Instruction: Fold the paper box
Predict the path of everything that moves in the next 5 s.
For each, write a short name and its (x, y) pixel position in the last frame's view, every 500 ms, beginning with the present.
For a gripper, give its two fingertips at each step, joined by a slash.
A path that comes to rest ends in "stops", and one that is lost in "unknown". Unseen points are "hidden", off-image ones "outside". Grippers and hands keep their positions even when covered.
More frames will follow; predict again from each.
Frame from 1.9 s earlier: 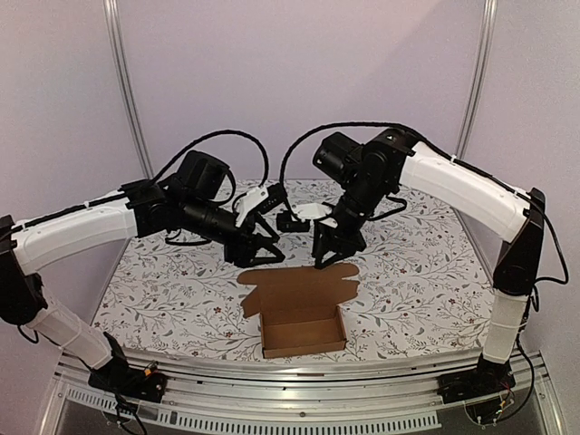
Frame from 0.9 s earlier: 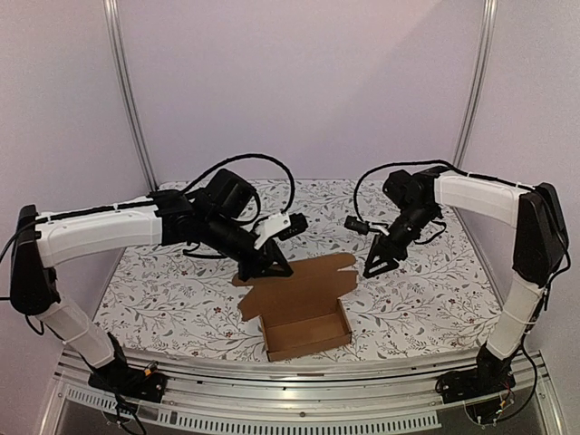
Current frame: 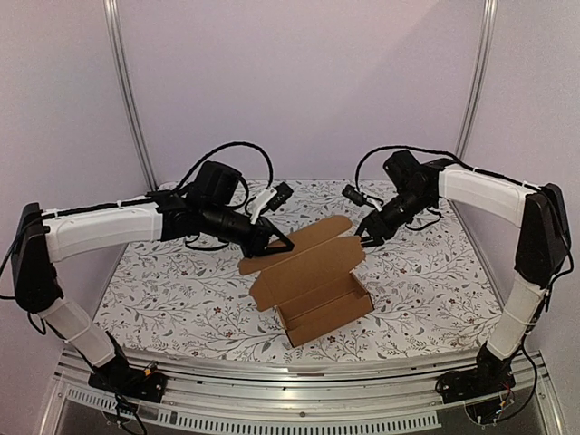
brown cardboard box: (310, 280) (313, 279) (312, 272) (311, 264) (305, 262) (298, 267) (291, 268) (292, 256) (297, 256) (301, 255) (307, 258)
robot's left gripper: (292, 247)/(292, 247) (294, 250)/(294, 250) (291, 235)/(291, 235) (286, 233)/(286, 233) (283, 231)/(284, 231) (284, 240)/(284, 240) (279, 240)/(279, 240) (285, 229)/(285, 229) (292, 229)/(292, 229) (293, 227)/(293, 227) (307, 236)/(307, 236)
robot's right gripper: (352, 246)/(358, 240) (361, 235)/(361, 226) (349, 227)/(350, 225) (331, 235)/(334, 232) (337, 239)/(341, 232) (338, 249)/(343, 241) (355, 224)/(361, 221) (333, 239)/(339, 237) (355, 228)/(360, 227) (334, 231)/(339, 231) (337, 242)/(342, 242)

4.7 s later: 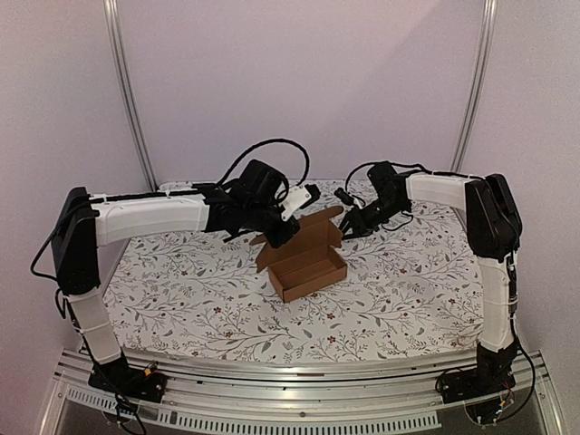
brown cardboard box: (303, 255) (310, 260) (314, 264) (314, 267) (311, 267) (309, 267) (308, 265) (307, 262) (306, 260) (306, 257) (312, 248)
robot's left gripper: (298, 228)/(298, 228) (313, 242)/(313, 242) (320, 247)/(320, 247) (320, 250)/(320, 250) (312, 255)/(313, 259) (317, 243)/(318, 248) (296, 233)/(301, 245) (219, 260)/(233, 270) (244, 273)/(256, 282) (258, 258)/(269, 267) (254, 242)/(267, 251)
robot's right gripper: (335, 238)/(340, 238) (340, 246)/(346, 247) (369, 240)/(376, 241) (374, 239)/(374, 218) (360, 244)/(357, 223) (362, 251)/(358, 230) (351, 246)/(349, 227) (339, 236)/(337, 220) (337, 237)/(335, 224) (336, 232)/(336, 227) (340, 231)/(340, 228)

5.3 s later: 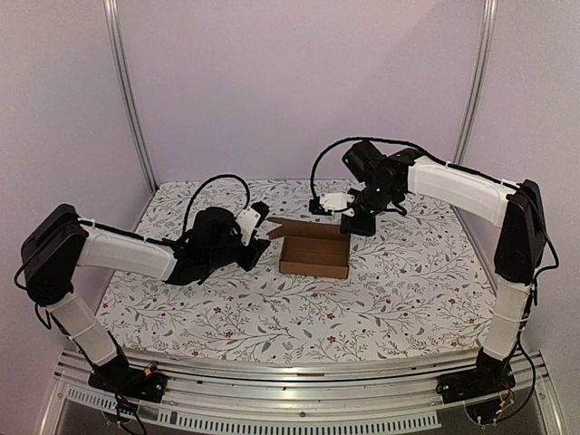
brown cardboard box: (314, 248) (316, 248) (319, 250) (318, 250) (318, 249) (321, 248) (324, 250) (324, 250) (327, 250) stops
robot's left gripper: (256, 234)/(269, 243) (273, 233)/(283, 242) (265, 233)/(276, 244) (272, 230)/(279, 237) (285, 231)/(287, 233) (291, 221)/(295, 224) (284, 238)/(290, 243) (286, 243)/(286, 243) (286, 242)/(286, 243) (287, 236)/(290, 238) (283, 239)/(289, 244)
robot's right gripper: (343, 233)/(343, 231) (346, 234)/(347, 232) (350, 233)/(350, 231) (349, 232)/(349, 230) (347, 232)/(347, 229) (347, 233)/(347, 231) (346, 231)/(347, 230) (350, 233)/(352, 227) (393, 212)/(399, 202) (383, 245)/(388, 237) (376, 249)/(381, 241)

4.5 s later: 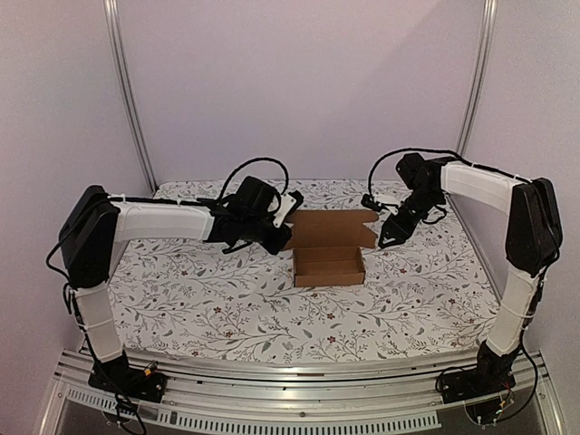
brown cardboard box: (329, 246) (329, 247) (329, 248) (332, 248) (335, 249) (334, 249) (342, 252) (347, 253) (349, 255) (353, 260) (358, 265)
robot's left gripper: (287, 235)/(290, 238) (281, 239)/(287, 244) (279, 245)/(283, 249) (285, 247)/(285, 247) (294, 241)/(294, 241) (300, 245)/(300, 245) (304, 249)/(304, 249) (306, 249)/(306, 249) (307, 248)/(307, 248) (313, 249)/(313, 249) (318, 254)/(318, 254)
robot's right gripper: (381, 246)/(387, 237) (376, 249)/(381, 241) (389, 247)/(394, 240) (386, 230)/(391, 222) (376, 249)/(381, 242) (375, 252)/(383, 248) (389, 254)/(396, 249) (399, 248)/(405, 243) (398, 249)/(402, 245) (388, 261)/(391, 257) (409, 256)/(414, 252)

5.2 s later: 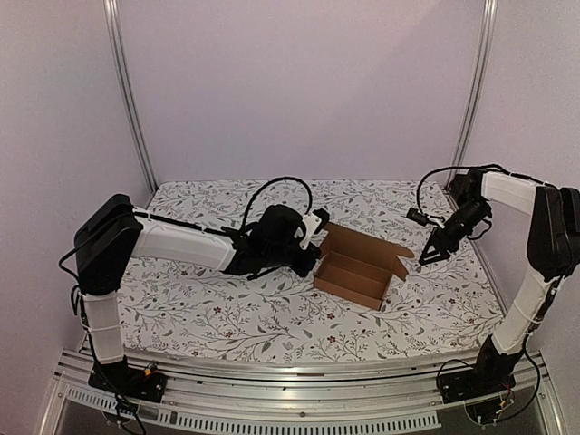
brown cardboard box: (359, 265) (361, 258) (361, 258) (361, 258) (360, 263) (360, 268) (359, 272) (359, 274) stops
robot's left gripper: (319, 253)/(319, 253) (321, 251)/(321, 251) (329, 254)/(329, 254) (330, 256)/(330, 256) (329, 258)/(329, 258) (326, 264)/(326, 264) (328, 269)/(328, 269) (328, 269)/(328, 269) (326, 270)/(326, 270) (301, 300)/(308, 309) (275, 282)/(285, 293)
robot's right gripper: (421, 262)/(424, 256) (411, 269)/(411, 267) (401, 268)/(402, 265) (399, 266)/(400, 263) (396, 257)/(397, 256) (403, 272)/(405, 269) (426, 281)/(429, 272) (395, 266)/(399, 249) (390, 268)/(390, 263) (388, 276)/(389, 273) (387, 295)/(387, 292)

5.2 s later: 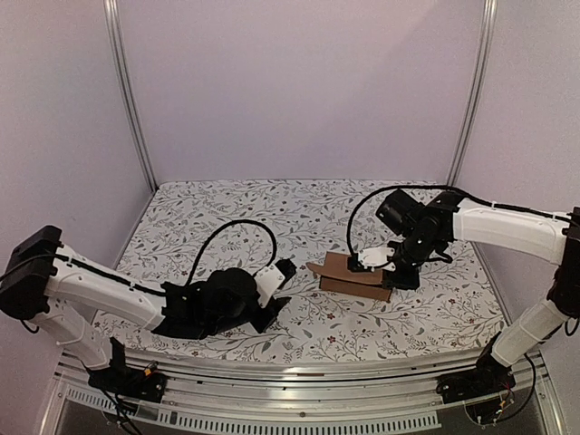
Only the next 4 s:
brown cardboard box: (355, 277) (352, 274) (352, 270) (352, 269) (349, 267) (346, 263) stops
robot's left gripper: (279, 287)/(289, 299) (305, 242)/(322, 255) (302, 250)/(316, 257) (271, 247)/(286, 258) (261, 247)/(277, 256) (255, 252)/(271, 262) (253, 251)/(268, 260) stops
robot's right gripper: (385, 288)/(385, 285) (388, 307)/(387, 295) (394, 263)/(398, 243) (384, 302)/(384, 263) (371, 297)/(368, 278) (362, 278)/(362, 277) (362, 257)/(362, 255) (363, 278)/(360, 257) (351, 265)/(351, 261)

